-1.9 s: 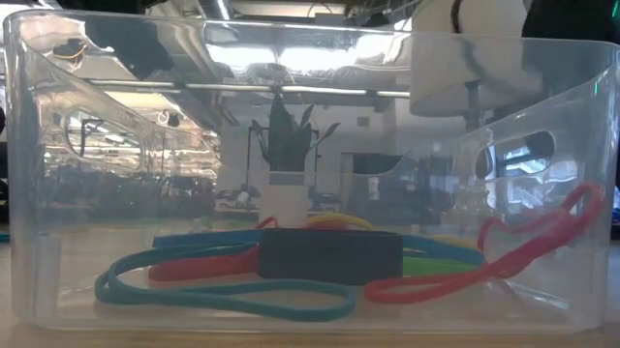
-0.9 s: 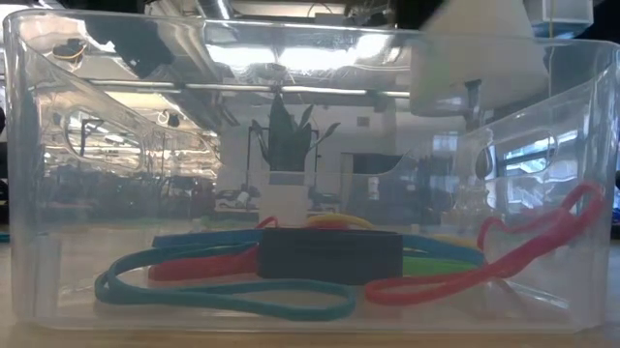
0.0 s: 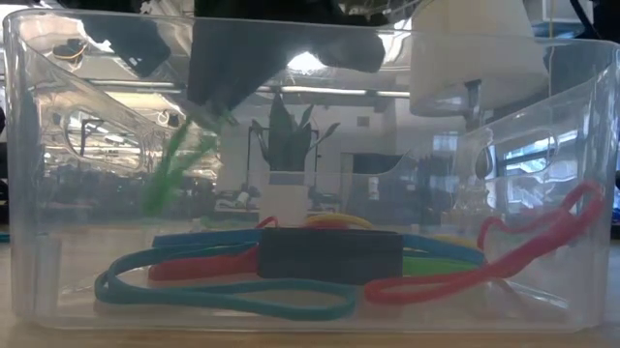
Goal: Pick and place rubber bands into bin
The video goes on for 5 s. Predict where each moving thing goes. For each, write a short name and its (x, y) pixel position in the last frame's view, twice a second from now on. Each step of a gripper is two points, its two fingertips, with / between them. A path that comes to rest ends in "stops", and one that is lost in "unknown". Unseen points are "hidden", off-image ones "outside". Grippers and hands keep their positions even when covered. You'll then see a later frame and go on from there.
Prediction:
green rubber band: (184, 160) (216, 233) stops
robot's left gripper: (165, 54)/(165, 53) (162, 52)/(161, 52) (161, 53)/(161, 52) (164, 51)/(163, 51) (177, 65)/(177, 65) (160, 135)/(160, 134) (91, 175)/(103, 177) (81, 201)/(96, 206) (70, 230)/(84, 235) (105, 218)/(105, 218) (151, 149)/(151, 149)
robot's right gripper: (199, 99)/(217, 109) (242, 81)/(266, 96) (326, 46)/(327, 47) (335, 91)/(335, 91) (416, 105)/(416, 105) (494, 130)/(494, 131) (505, 129)/(504, 129) stops

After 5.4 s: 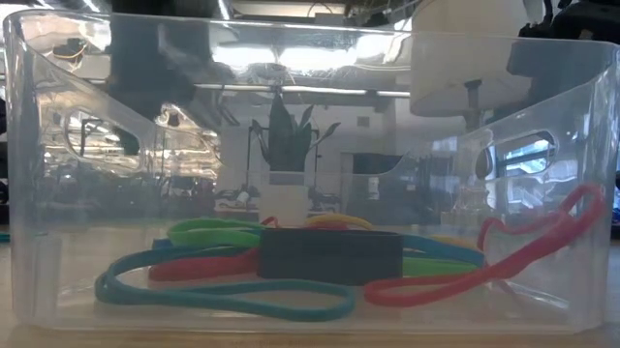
yellow rubber band: hidden hidden hidden hidden (320, 58) (266, 146) (226, 227) (221, 249) stops
robot's left gripper: (129, 155)/(132, 156) (73, 230)/(88, 234) (82, 228)/(82, 228) (163, 137)/(163, 137) (265, 48)/(265, 47) (299, 80)/(299, 80) (208, 183)/(213, 182) (187, 120)/(210, 114) (144, 92)/(144, 92) (4, 111)/(4, 111) outside
robot's right gripper: (505, 129)/(505, 129) (504, 128)/(504, 129) (502, 127)/(502, 127) (502, 128)/(502, 128) (510, 134)/(510, 134) (529, 138)/(529, 138) (539, 135)/(539, 136) (540, 136)/(539, 136) (539, 138)/(539, 138) (530, 131)/(530, 132) (510, 121)/(510, 121)

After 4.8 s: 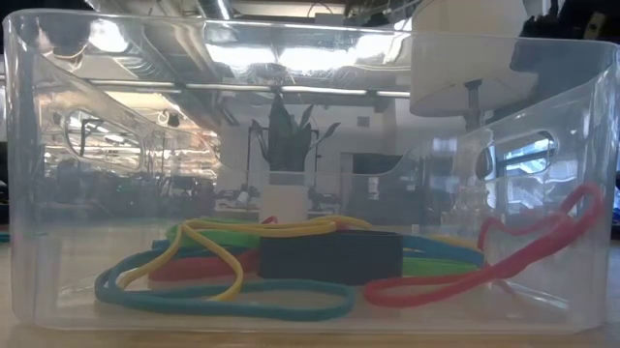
blue rubber band: (3, 238) (3, 238) (3, 238) (3, 238) hidden hidden (417, 237) (373, 230) stops
robot's left gripper: outside outside outside (10, 194)/(11, 194) (151, 43)/(151, 43) outside (346, 55)/(346, 55) (368, 99)/(380, 93) (363, 59)/(377, 46) (364, 90)/(364, 90) (304, 127)/(304, 127)
robot's right gripper: (511, 122)/(511, 122) (509, 121)/(509, 122) (510, 121)/(510, 122) (510, 121)/(510, 122) (506, 114)/(506, 115) (507, 115)/(506, 115) (510, 117)/(510, 117) (513, 121)/(512, 121) (510, 117)/(510, 117) (491, 111)/(491, 111) (497, 151)/(497, 151)

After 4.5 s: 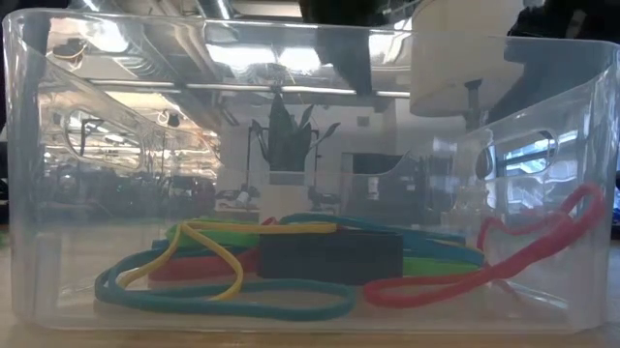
wide black rubber band: hidden hidden hidden hidden hidden (481, 112) (421, 103) (371, 103) (390, 168) (422, 223) (422, 223)
robot's left gripper: (364, 90)/(364, 90) (304, 127)/(304, 127) (209, 138)/(209, 138) (178, 137)/(178, 137) (179, 136)/(179, 136) (179, 136)/(179, 136) (161, 132)/(160, 132) (155, 130)/(155, 130) (155, 130)/(155, 130) (159, 130)/(158, 129) (183, 117)/(183, 117)
robot's right gripper: (491, 111)/(491, 111) (497, 151)/(497, 151) (555, 199)/(569, 198) (547, 227)/(576, 221) (552, 229)/(554, 228) (471, 117)/(472, 117) (371, 23)/(371, 23) (386, 124)/(387, 125) (401, 168)/(407, 173) (407, 64)/(411, 90) (446, 32)/(446, 33)

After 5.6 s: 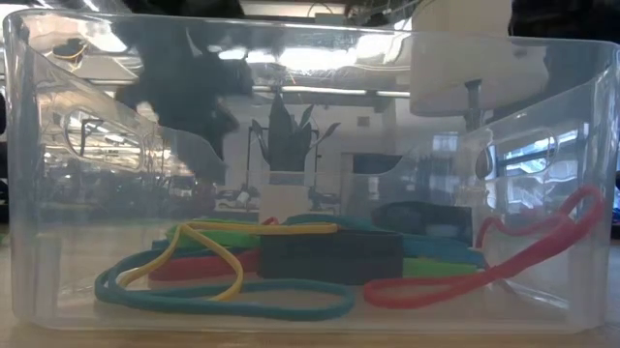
red rubber band: hidden hidden hidden hidden hidden hidden hidden hidden hidden (246, 188) (337, 82)
robot's left gripper: (223, 180)/(213, 180) (233, 235)/(221, 238) (207, 226)/(207, 226) (258, 141)/(258, 141) (230, 186)/(232, 186) (225, 221)/(223, 223) (212, 240)/(209, 242) (227, 228)/(224, 230) (215, 248)/(211, 251) (227, 214)/(227, 214) (330, 34)/(330, 34)
robot's right gripper: (543, 119)/(543, 120) (549, 132)/(549, 133) (560, 157)/(560, 157) (565, 167)/(565, 167) (562, 148)/(561, 148) (550, 145)/(549, 146) (546, 138)/(546, 139) (544, 133)/(544, 134) (544, 132)/(544, 133) (546, 136)/(545, 137) (565, 140)/(564, 141)

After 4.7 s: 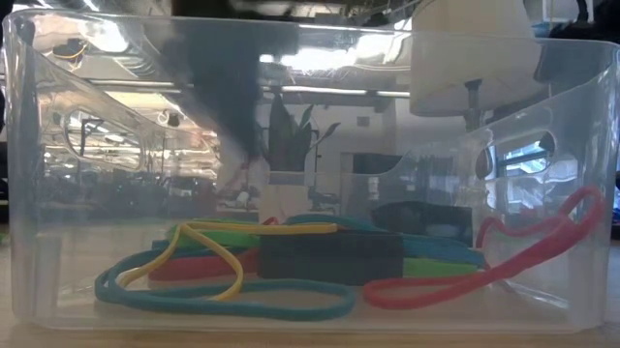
red rubber band: (246, 188) (397, 12) (406, 93) (327, 190) (306, 217) stops
robot's left gripper: (256, 162)/(256, 162) outside (372, 75)/(372, 74) (273, 129)/(274, 129) (320, 89)/(342, 74) (336, 81)/(337, 81) (240, 103)/(240, 103) (218, 155)/(220, 154) (218, 209)/(226, 211) (219, 226)/(220, 226) (233, 150)/(233, 150)
robot's right gripper: (547, 139)/(546, 140) (582, 142)/(581, 143) (618, 142)/(618, 143) (618, 141)/(618, 143) (618, 141)/(617, 143) (570, 124)/(569, 124) (521, 127)/(521, 128) (528, 155)/(528, 156) (524, 155)/(524, 155) (526, 156)/(526, 157) (538, 160)/(538, 160)

